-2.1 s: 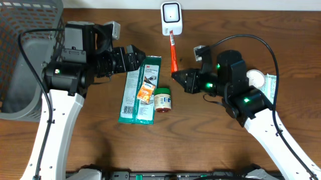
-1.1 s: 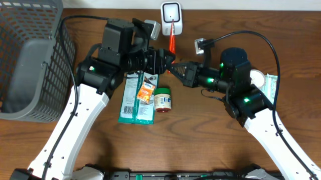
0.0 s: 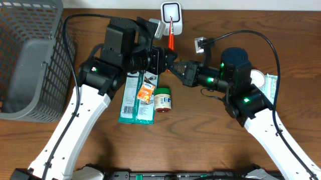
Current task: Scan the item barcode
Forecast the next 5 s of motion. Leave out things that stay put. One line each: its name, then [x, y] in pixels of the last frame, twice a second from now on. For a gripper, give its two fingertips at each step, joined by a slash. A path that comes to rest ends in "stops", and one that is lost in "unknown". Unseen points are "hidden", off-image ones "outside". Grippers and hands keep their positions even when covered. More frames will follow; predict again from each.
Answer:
red stick sachet: [171, 45] [170, 43] [167, 40] [158, 44] hidden hidden [174, 4] [163, 13] [159, 17] hidden hidden
robot's left gripper: [168, 52]/[176, 55] [172, 52]/[174, 53] [170, 50]/[171, 51] [150, 51]/[151, 51] [148, 19]/[149, 20] [154, 5]/[155, 6] [155, 14]/[155, 15] [155, 13]/[155, 14] [155, 16]/[155, 17] [154, 15]/[154, 16] [161, 17]/[162, 17]
robot's right gripper: [169, 66]/[169, 66] [169, 66]/[169, 66] [165, 66]/[173, 66] [190, 68]/[199, 70] [195, 88]/[213, 93] [195, 90]/[216, 94] stops

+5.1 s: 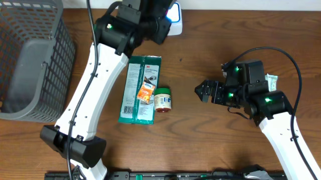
red stick sachet: hidden [184, 45] [207, 76] [236, 102] [239, 103] stops
robot's left gripper: [165, 25]/[166, 25] [184, 55]/[185, 55] [209, 84]/[210, 84] [226, 95]/[241, 100] [202, 69]/[221, 73] [100, 72]/[122, 66] [64, 82]/[84, 70] stops
robot's right gripper: [196, 89]/[217, 94] [210, 88]/[226, 92] [248, 82]/[268, 91] [250, 84]/[271, 93] [245, 83]/[272, 94] [215, 84]/[240, 89] [164, 88]/[188, 87] [153, 93]/[175, 91] [155, 96]/[173, 95] [156, 95]/[175, 94] [158, 95]/[173, 96]

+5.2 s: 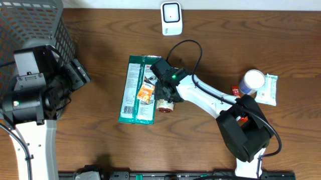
small jar with green lid: [166, 100] [175, 91] hidden hidden hidden hidden hidden [184, 89] stops
robot's right gripper: [159, 94]/[172, 96] [167, 82]/[180, 82] [184, 72]/[198, 73] [181, 77]/[194, 79] [181, 86]/[195, 86] [174, 77]/[189, 76] [170, 85]/[192, 82] [176, 74]/[201, 69] [181, 76]/[206, 69] [181, 78]/[206, 72] [179, 78]/[204, 71]

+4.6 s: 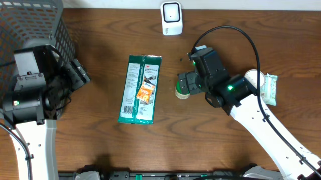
robot's right gripper: [181, 78]/[206, 72] [179, 78]/[204, 71] [190, 73]/[217, 67] [182, 81]/[207, 76] [177, 82]/[200, 77] [169, 85]/[191, 79] [169, 83]/[191, 77] [172, 89]/[193, 82] [172, 88]/[193, 80] [172, 81]/[191, 72] [175, 87]/[194, 74]

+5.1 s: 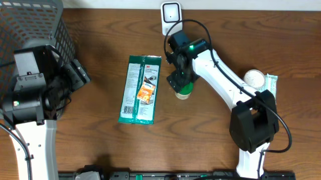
small jar with green lid: [184, 89] [184, 89] [184, 89] [184, 89] [184, 89] [184, 89] [184, 89] [184, 89] [184, 89] [184, 89] [185, 76]
robot's right gripper: [175, 88]/[194, 75] [176, 94]/[192, 83] [176, 93]/[189, 84] [176, 95]/[188, 86] [177, 97]/[189, 88] [177, 98]/[190, 89] [177, 97]/[189, 89] [177, 99]/[190, 91] [177, 99]/[190, 92] [177, 97]/[188, 90] [176, 89]/[188, 82]

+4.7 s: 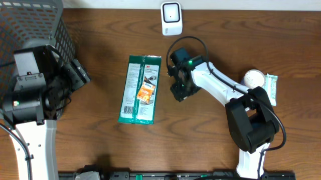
small jar with green lid: [184, 89] [186, 70] [192, 44] [210, 1] hidden hidden hidden [173, 7] hidden hidden hidden
robot's right gripper: [177, 97]/[188, 90] [176, 81]/[189, 74] [185, 51]/[202, 47] outside outside [157, 2]/[170, 0] [168, 2]/[181, 2] outside/[180, 0] [166, 2]/[178, 2] [170, 2]/[184, 2] [240, 11]/[259, 14]

